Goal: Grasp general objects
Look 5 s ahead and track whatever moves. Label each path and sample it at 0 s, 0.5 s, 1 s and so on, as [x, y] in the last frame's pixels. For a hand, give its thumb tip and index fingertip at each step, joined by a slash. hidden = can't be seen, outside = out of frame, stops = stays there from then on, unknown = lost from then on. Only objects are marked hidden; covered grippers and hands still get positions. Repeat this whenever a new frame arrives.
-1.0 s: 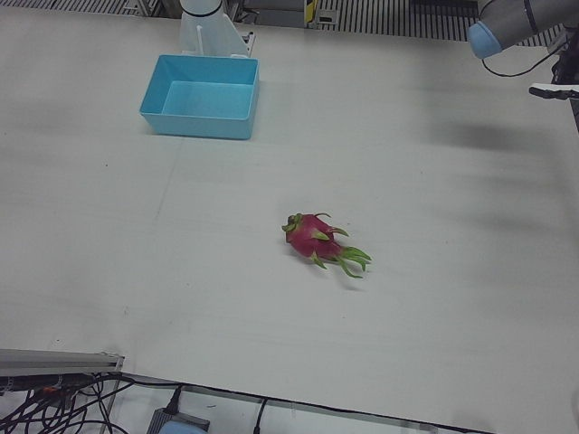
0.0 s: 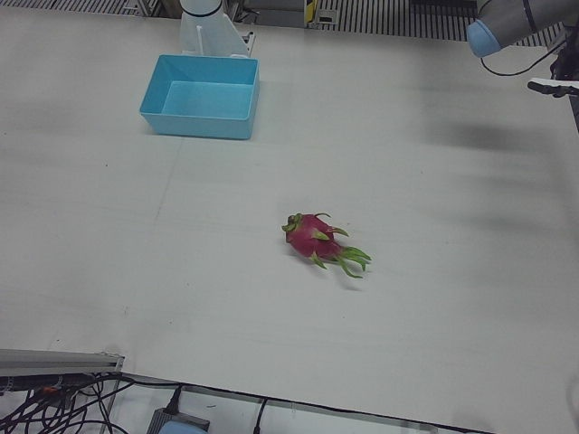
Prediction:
white five-fingered robot hand: [527, 84]/[577, 114] [497, 106]/[541, 137] [467, 128]/[504, 159] [398, 166]/[405, 195] [322, 205]/[294, 232] [314, 207]/[289, 241] [306, 210]/[284, 249] [302, 209]/[280, 248] [304, 210]/[282, 249] [307, 211]/[284, 251] [309, 212]/[287, 252]

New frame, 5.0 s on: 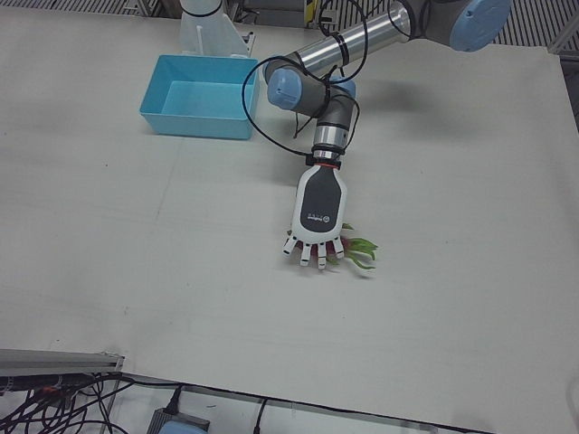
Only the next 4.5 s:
pink dragon fruit with green leaves: [326, 239] [323, 226] [262, 193] [186, 155] [147, 104] [142, 59] [182, 61] [193, 69] [197, 78] [201, 87]
white five-fingered robot hand: [309, 212]/[287, 252] [306, 206]/[290, 245] [248, 170]/[222, 209] [177, 128]/[138, 165] [143, 77]/[101, 100] [142, 36]/[103, 43] [187, 41]/[152, 41] [213, 73]/[177, 74] [236, 112]/[195, 114] [258, 151]/[213, 155]

